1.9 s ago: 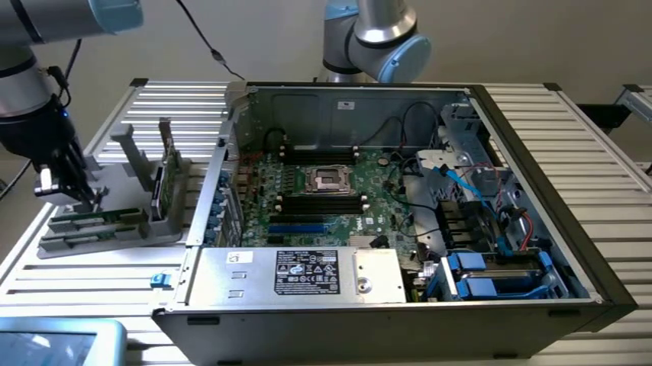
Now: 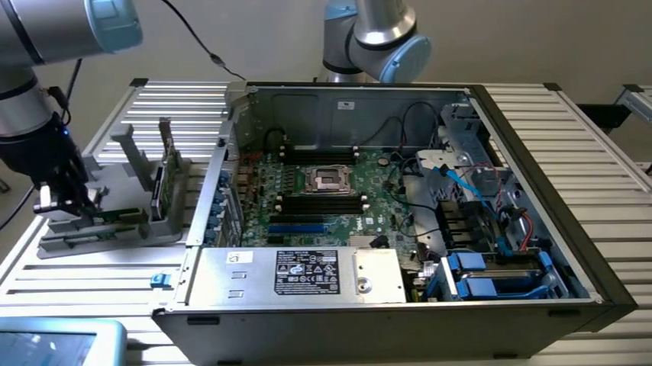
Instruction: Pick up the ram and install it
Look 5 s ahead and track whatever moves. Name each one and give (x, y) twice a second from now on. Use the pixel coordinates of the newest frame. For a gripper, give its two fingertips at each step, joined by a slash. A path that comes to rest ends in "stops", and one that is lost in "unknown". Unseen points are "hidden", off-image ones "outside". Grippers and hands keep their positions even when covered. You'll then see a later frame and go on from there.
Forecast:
gripper: (87, 216)/(85, 226) (88, 219)/(86, 229) (90, 222)/(87, 233) (90, 224)/(88, 234) (91, 224)/(88, 235) (88, 223)/(86, 234) (87, 225)/(84, 235) (86, 226)/(83, 237) (86, 228)/(84, 238) stops

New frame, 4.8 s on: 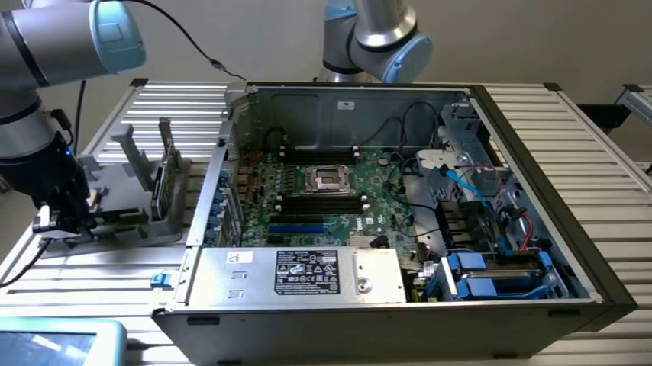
green RAM stick: (90, 235) (90, 235) (90, 235) (90, 235) (88, 235) (87, 235) (87, 235) (85, 234) (82, 229) (76, 221) (70, 213)
gripper: (89, 231)/(86, 241) (91, 230)/(89, 240) (92, 229)/(90, 238) (89, 231)/(88, 237) (88, 232)/(87, 236) (86, 234)/(86, 235) (86, 235)/(86, 236) (86, 235)/(86, 235) (80, 229)/(80, 229) (72, 220)/(72, 220) (65, 211)/(65, 212)

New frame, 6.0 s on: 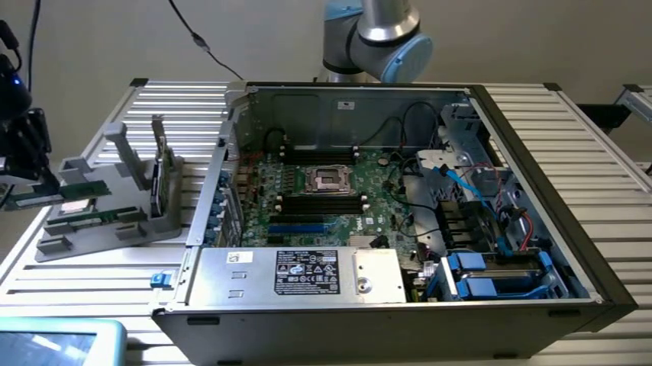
green RAM stick: (57, 196) (50, 188) (44, 179) (41, 175) (38, 171) (36, 167) (28, 155) (20, 139) (14, 124) (19, 115) (26, 107)
gripper: (47, 191)/(47, 191) (40, 182)/(40, 183) (34, 175)/(34, 176) (34, 175)/(34, 175) (33, 173)/(32, 174) (24, 163)/(24, 163) (12, 149)/(12, 149) (0, 134)/outside outside (1, 109)/(1, 110) (8, 100)/(7, 100)

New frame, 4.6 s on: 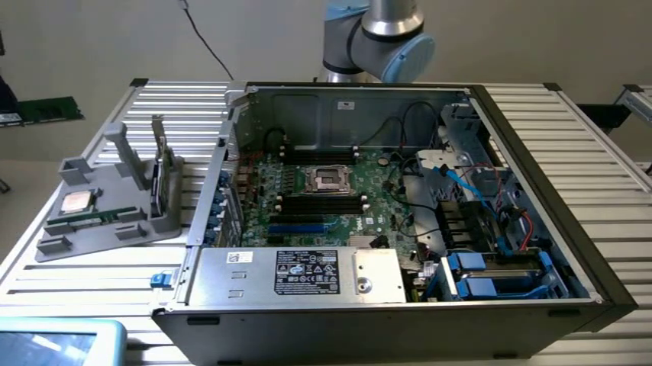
green RAM stick: (20, 113) (28, 105) (38, 97) (52, 89) (65, 81) (79, 73) (93, 65) (104, 64) (116, 63) (127, 62) (138, 61)
gripper: (2, 107)/(2, 108) (10, 98)/(9, 99) (20, 89)/(19, 89) (28, 79)/(27, 79) (47, 69)/(46, 69) (68, 60)/(68, 60) (89, 54)/(89, 55) (107, 53)/(107, 53) (121, 52)/(121, 53) (133, 51)/(133, 52) (139, 51)/(138, 51)

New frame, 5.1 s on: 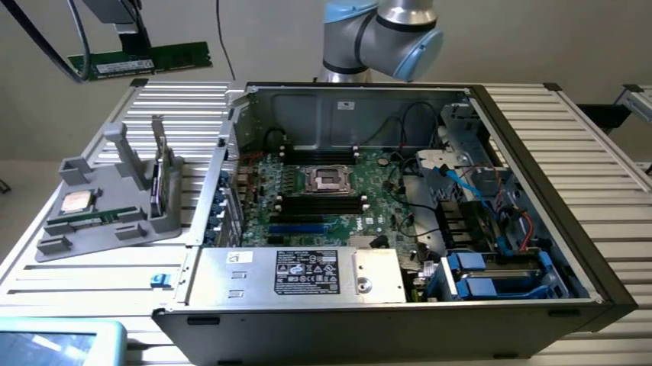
green RAM stick: (141, 61) (157, 63) (175, 65) (196, 66) (215, 68) (228, 71) (241, 74) (251, 77) (254, 79) (259, 82) (273, 86)
gripper: (139, 51)/(138, 51) (151, 52)/(151, 52) (174, 54)/(174, 54) (197, 55)/(197, 56) (217, 58)/(217, 58) (234, 61)/(234, 62) (247, 64)/(247, 64) (251, 67)/(251, 67) (253, 70)/(253, 70) (257, 73)/(257, 73) (273, 76)/(273, 77)

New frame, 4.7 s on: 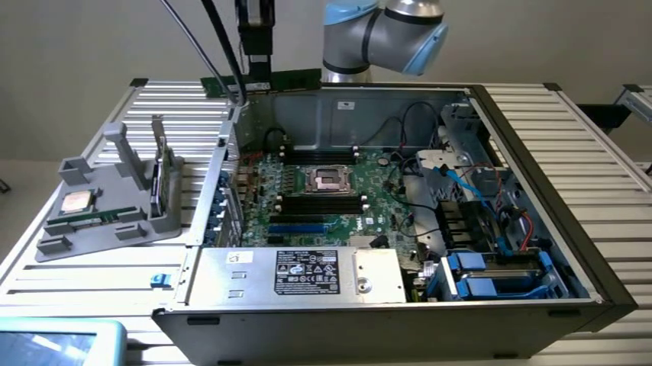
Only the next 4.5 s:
green RAM stick: (261, 83) (281, 88) (300, 93) (316, 98) (321, 102) (322, 105) (322, 109) (322, 115) (323, 121) (323, 125)
gripper: (261, 74)/(261, 75) (282, 78)/(282, 79) (302, 85)/(302, 86) (318, 90)/(318, 90) (323, 94)/(323, 95) (323, 95)/(323, 96) (322, 100)/(322, 100) (322, 106)/(322, 107) (323, 112)/(323, 113) (323, 117)/(323, 118)

